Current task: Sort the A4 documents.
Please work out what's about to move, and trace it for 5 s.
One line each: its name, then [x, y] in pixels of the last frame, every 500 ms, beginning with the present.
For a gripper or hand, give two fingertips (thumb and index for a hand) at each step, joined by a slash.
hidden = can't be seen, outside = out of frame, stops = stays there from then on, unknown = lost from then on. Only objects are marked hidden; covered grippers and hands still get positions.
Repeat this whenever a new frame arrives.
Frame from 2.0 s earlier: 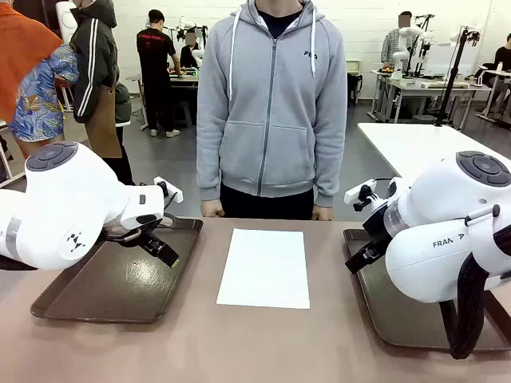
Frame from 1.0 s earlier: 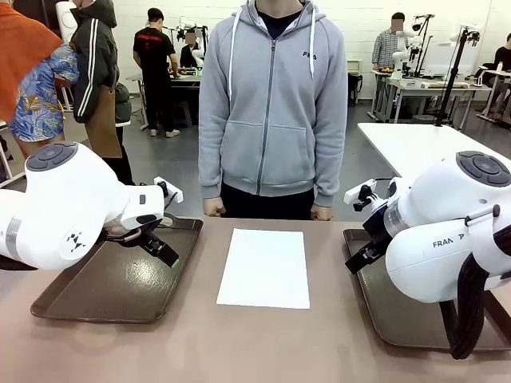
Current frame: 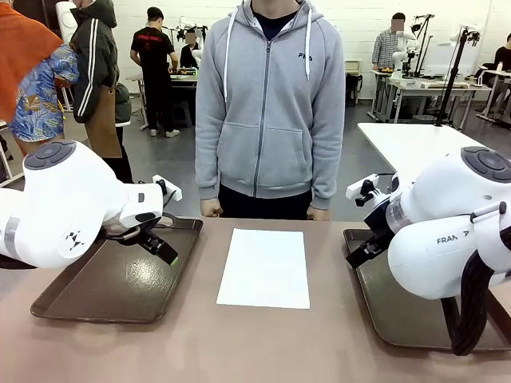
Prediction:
white A4 sheet: [266, 267] [266, 267] [266, 267] [266, 267] [266, 267] [266, 267] [266, 267] [266, 267] [266, 267] [265, 267] [264, 251]
hand on the left: [221, 212]/[216, 215] [221, 213]/[216, 217] [221, 214]/[216, 218] [221, 214]/[216, 218] [221, 214]/[216, 218] [221, 214]/[216, 217] [221, 212]/[216, 216] [223, 210]/[218, 214] [235, 201]/[228, 207] [239, 234]/[226, 236] [233, 223]/[229, 229]
hand on the right: [307, 216]/[313, 220] [307, 216]/[313, 221] [307, 216]/[313, 221] [307, 216]/[313, 221] [307, 216]/[313, 221] [306, 216]/[313, 221] [305, 215]/[311, 220] [304, 213]/[309, 218] [303, 207]/[304, 211] [293, 235]/[305, 240] [296, 229]/[305, 240]
robot's left gripper: [173, 260]/[148, 242] [153, 227]/[127, 214] [94, 200]/[75, 188] [73, 206]/[57, 195] [76, 209]/[60, 198] stops
robot's right gripper: [378, 244]/[351, 261] [411, 209]/[381, 222] [450, 192]/[423, 202] [449, 197]/[424, 206] [453, 197]/[427, 207] stops

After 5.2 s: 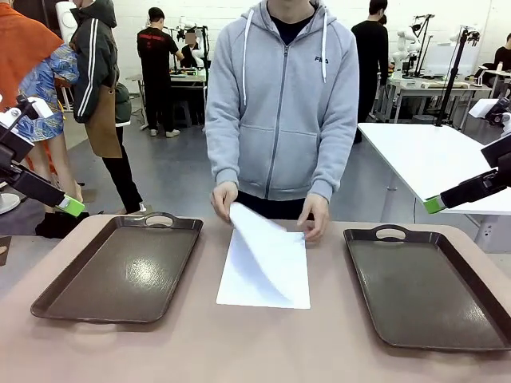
white A4 sheet: [264, 243] [270, 194] [269, 181] [267, 177] [265, 173] [262, 170] [261, 169] [262, 170] [261, 176] [259, 181] [257, 183]
hand on the left: [229, 214]/[231, 223] [234, 187]/[229, 189] [236, 179]/[228, 180] [237, 176]/[228, 178] [237, 173]/[227, 176] [233, 171]/[227, 175] [233, 168]/[231, 175] [234, 169]/[230, 175] [232, 174]/[225, 178] [229, 179]/[220, 183] [226, 181]/[217, 185]
hand on the right: [299, 223]/[305, 238] [301, 187]/[309, 193] [302, 177]/[309, 180] [301, 173]/[309, 176] [299, 168]/[307, 172] [323, 173]/[326, 177] [379, 204]/[388, 212] [407, 234]/[436, 249] [406, 232]/[436, 247] [402, 229]/[431, 244] [396, 226]/[424, 246]

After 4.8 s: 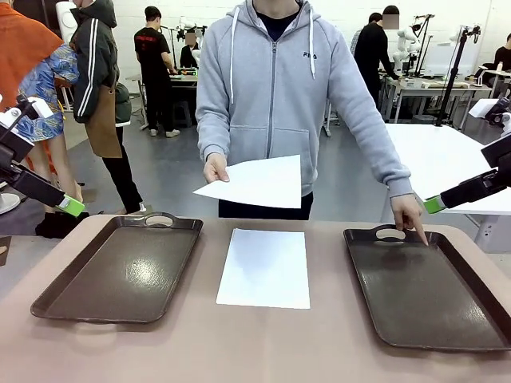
white A4 sheet: [258, 182] [255, 184] [254, 185] [256, 185] [258, 184] [259, 184] [260, 184] [260, 183] [260, 182] [258, 182] [257, 197]
hand on the right: [400, 229]/[427, 245] [390, 223]/[420, 247] stops
robot's right gripper: [455, 198]/[429, 207] [416, 215]/[391, 211] [355, 209]/[334, 186] [323, 204]/[309, 174] [302, 203]/[289, 172] [296, 195]/[286, 164] [292, 193]/[287, 159] [288, 191]/[283, 168] [284, 184]/[283, 176] [283, 181]/[282, 180] [282, 189]/[281, 189]

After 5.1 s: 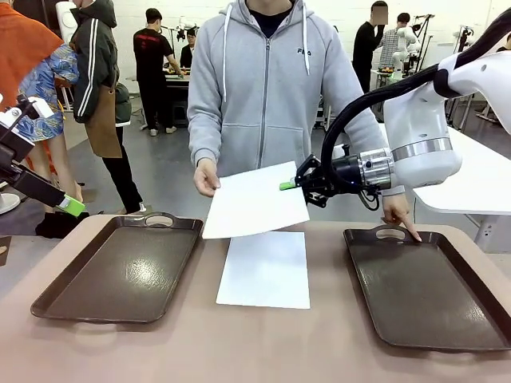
white A4 sheet: [256, 200] [267, 201] [272, 201] [299, 208] [358, 222] [393, 235] [407, 247] [408, 261] [413, 274] stops
hand on the left: [219, 187]/[214, 195] [211, 204]/[207, 210] [210, 214]/[205, 219] stops
hand on the right: [389, 221]/[421, 241] [388, 221]/[421, 241] [387, 220]/[420, 238] [388, 218]/[416, 232] [388, 217]/[415, 231] stops
robot's right gripper: [282, 189]/[282, 189] [282, 183]/[282, 182] [282, 183]/[282, 182] [298, 189]/[298, 189] [374, 189]/[374, 189] [396, 212]/[395, 212] [417, 218]/[417, 217] [414, 233]/[414, 233] [423, 245]/[423, 244] [422, 251]/[422, 251] [424, 250]/[424, 250]

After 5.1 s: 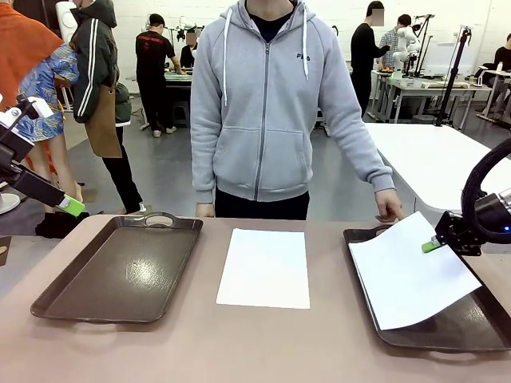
white A4 sheet: [413, 274] [414, 276] [414, 277] [416, 278] [417, 280] [420, 283] stops
hand on the right: [383, 217]/[412, 230] [383, 217]/[412, 230] [383, 218]/[413, 231] [383, 218]/[413, 231] [383, 218]/[415, 231] [383, 218]/[415, 231] [369, 201]/[377, 210] [328, 210]/[333, 215] [308, 218]/[314, 221] stops
robot's right gripper: [425, 250]/[424, 250] [425, 259]/[425, 259] [430, 260]/[429, 259] [432, 264]/[432, 263] [439, 267]/[428, 257] [458, 266]/[433, 249] [463, 264]/[435, 245] [463, 264]/[435, 245] [463, 264]/[435, 245] [463, 264]/[435, 245] [474, 240]/[444, 233]

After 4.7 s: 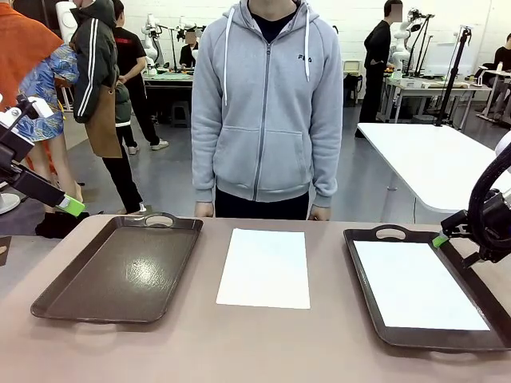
white A4 sheet: [266, 268] [266, 268] [266, 268] [266, 268] [266, 268] [266, 268] [266, 268] [264, 268] [267, 245] [276, 212] [287, 193]
hand on the left: [212, 215]/[206, 219] [212, 215]/[206, 219] [212, 215]/[206, 219] [213, 215]/[207, 219] [213, 215]/[208, 219] [214, 215]/[208, 219] [229, 201]/[226, 207] [237, 223]/[227, 226] [241, 218]/[229, 219] [244, 195]/[238, 199] [251, 188]/[253, 194]
hand on the right: [311, 218]/[316, 222] [309, 218]/[315, 222] [308, 218]/[315, 222] [308, 218]/[315, 222] [309, 218]/[315, 222] [310, 218]/[315, 222] [298, 203]/[305, 208] [297, 208]/[303, 213] [303, 203]/[305, 213] [307, 190]/[309, 201] [304, 184]/[314, 190]
robot's right gripper: [464, 263]/[436, 244] [467, 219]/[438, 219] [420, 209]/[404, 217] [425, 190]/[416, 201] [431, 180]/[423, 189] [434, 181]/[426, 188] stops

